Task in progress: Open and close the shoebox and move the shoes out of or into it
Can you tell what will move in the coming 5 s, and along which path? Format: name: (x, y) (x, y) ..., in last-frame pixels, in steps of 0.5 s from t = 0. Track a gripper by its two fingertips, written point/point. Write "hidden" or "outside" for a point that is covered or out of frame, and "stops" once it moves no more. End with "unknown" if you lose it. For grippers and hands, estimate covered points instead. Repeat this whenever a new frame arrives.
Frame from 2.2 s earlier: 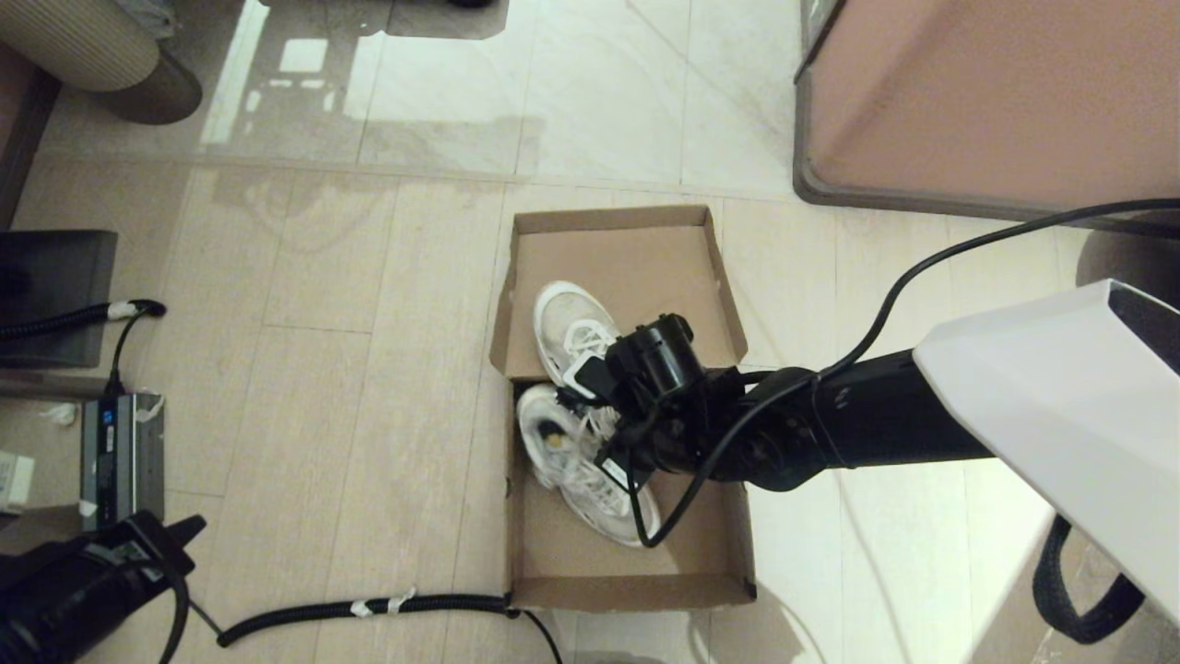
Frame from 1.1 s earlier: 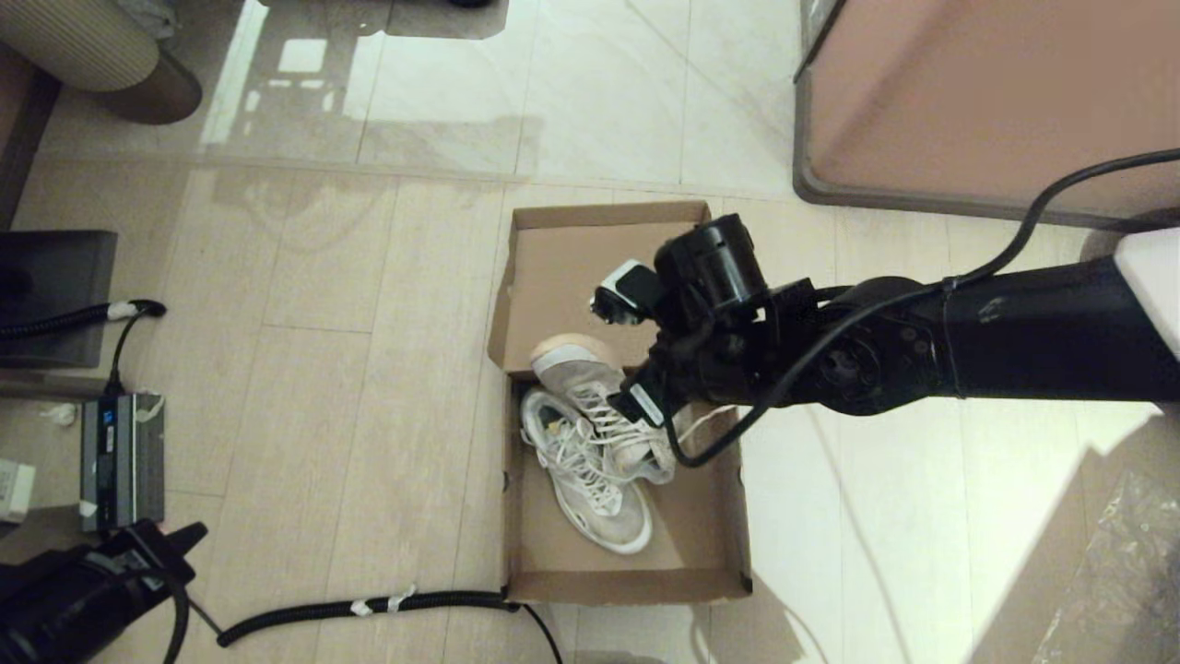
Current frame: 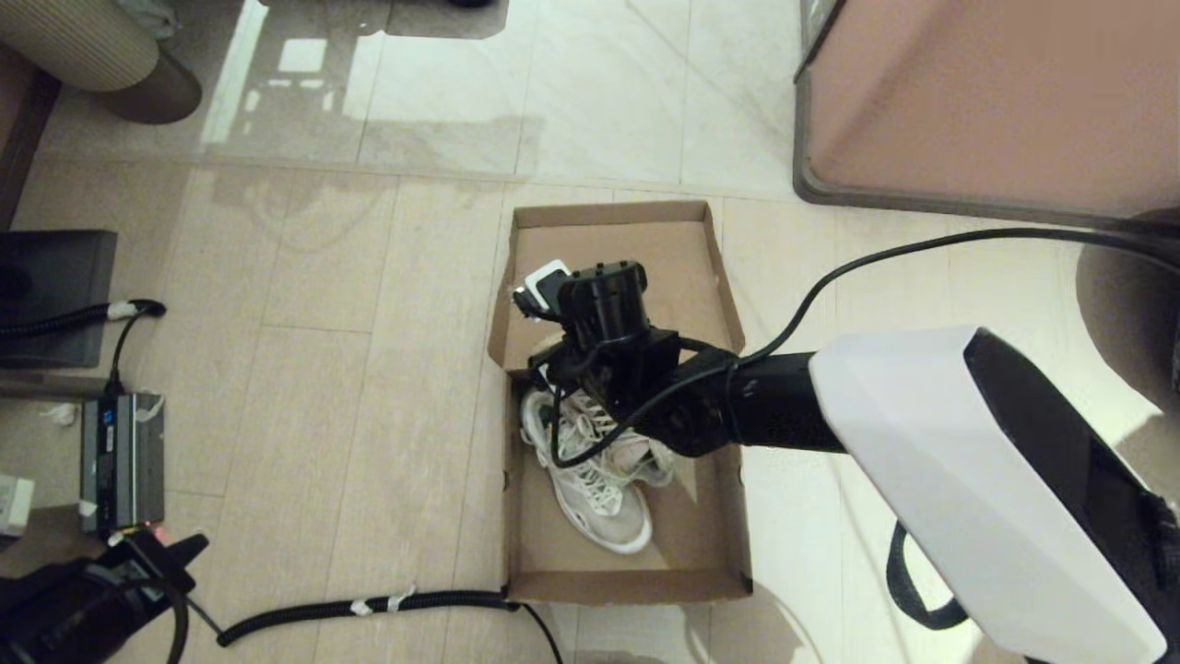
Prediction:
white sneaker: (605, 409) (607, 415) (630, 433) (655, 452) (655, 494) (656, 500) (658, 491) (660, 480) stops
robot's left gripper: (190, 521)/(193, 519) (190, 523)/(193, 521) (193, 524)/(196, 522) (195, 525)/(198, 523) (194, 533)/(198, 531) (196, 533)/(199, 531) (198, 547)/(201, 545) (193, 548)/(196, 546) (227, 456)/(229, 455) (329, 379)/(332, 378) (363, 331)/(365, 330)
robot's right gripper: (533, 352)/(601, 312) (544, 367)/(602, 332) (568, 369)/(613, 342) (598, 402)/(636, 373) (615, 438)/(640, 416) (608, 449)/(645, 418) (627, 429)/(677, 393) (659, 421)/(719, 383) (732, 403)/(817, 372) (886, 403)/(985, 377) (856, 335)/(944, 363)

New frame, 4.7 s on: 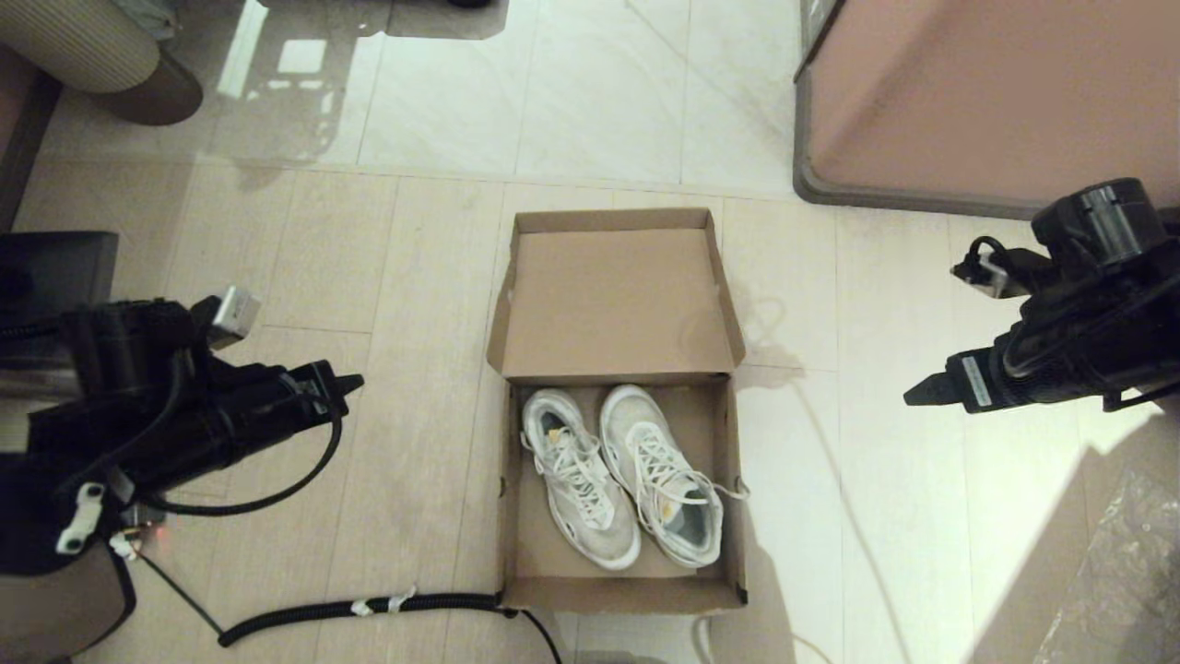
robot's left gripper: (353, 365)/(355, 364) (360, 328)/(362, 327) (379, 329)/(380, 328) (411, 314)/(413, 313) (456, 279)/(457, 278) (485, 260)/(487, 259) (504, 262)/(505, 261) (520, 276)/(522, 275) (529, 272)/(530, 271) stops
robot's right gripper: (902, 393)/(998, 378) (835, 286)/(903, 334) (832, 290)/(841, 301) (818, 301)/(818, 304) (797, 305)/(798, 308) (778, 300)/(778, 302) (745, 311)/(745, 313) (734, 319)/(735, 321) (742, 316)/(742, 318) (738, 322)/(738, 324) (732, 330)/(732, 332)

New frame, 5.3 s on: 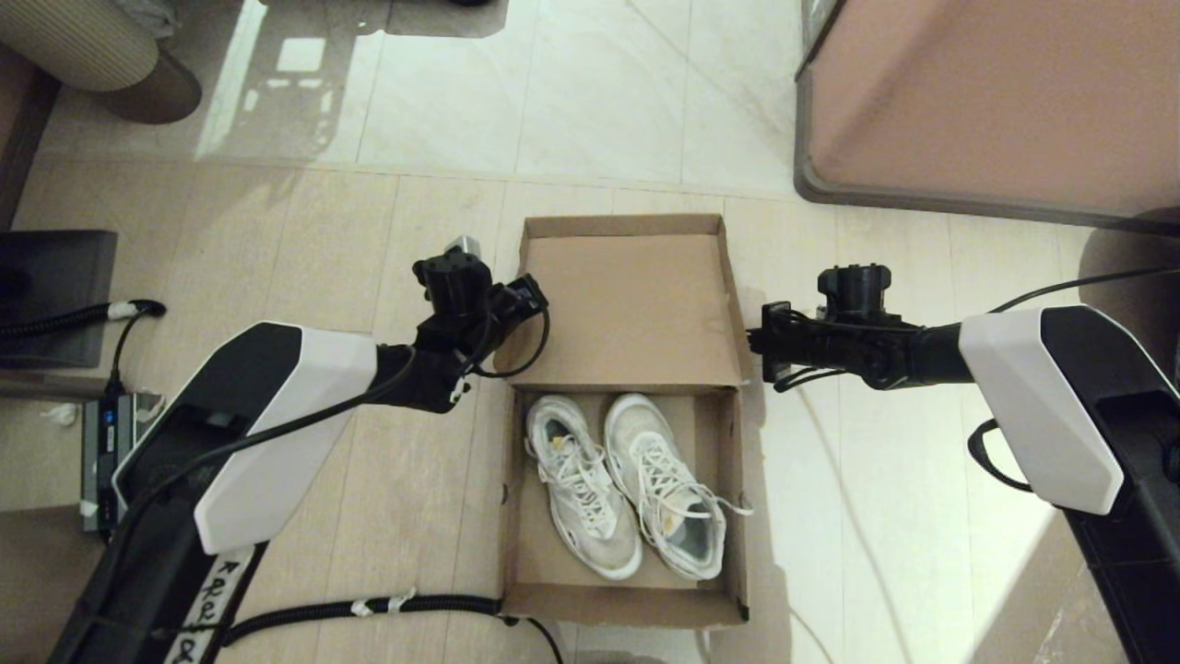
brown cardboard shoebox: (625, 422) (618, 398) (609, 382) (600, 367) (592, 363) (593, 371) (595, 386) (606, 448) (612, 492) stops
robot's left gripper: (540, 266)/(541, 265) (542, 257)/(544, 256) (537, 216)/(539, 215) (509, 138)/(510, 136) (443, 59)/(445, 57) (327, 15)/(328, 12) (376, 84)/(378, 82) (444, 136)/(445, 134) (529, 156)/(531, 154) (530, 211)/(532, 210) (451, 362)/(454, 361)
robot's right gripper: (727, 331)/(727, 333) (718, 319)/(718, 321) (712, 314)/(712, 316) (704, 298)/(703, 301) (692, 292)/(692, 294) (679, 293)/(678, 295) (686, 280)/(686, 283) (703, 310)/(703, 313) (738, 368)/(738, 371) (785, 440)/(785, 444) (847, 610)/(847, 611)

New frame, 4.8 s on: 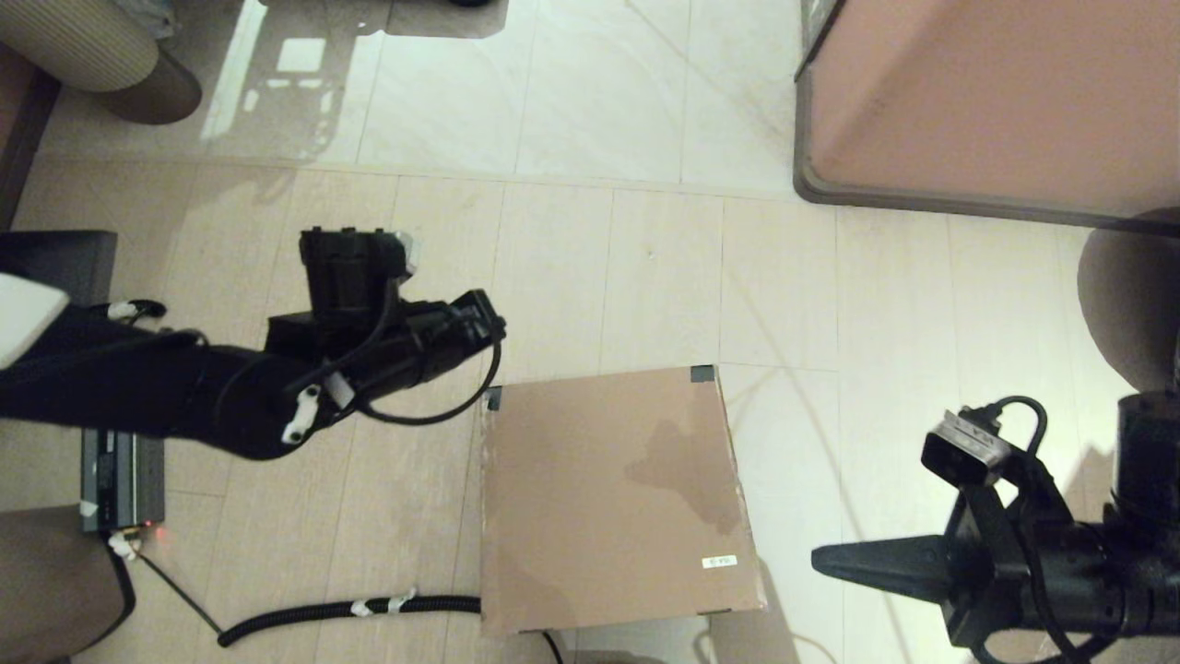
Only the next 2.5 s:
robot's left gripper: (497, 301)/(499, 300) (361, 448)/(364, 448) (199, 611)/(203, 611) outside outside outside
robot's right gripper: (817, 551)/(817, 553) (894, 624)/(896, 623) (1034, 656)/(1038, 656) outside outside outside

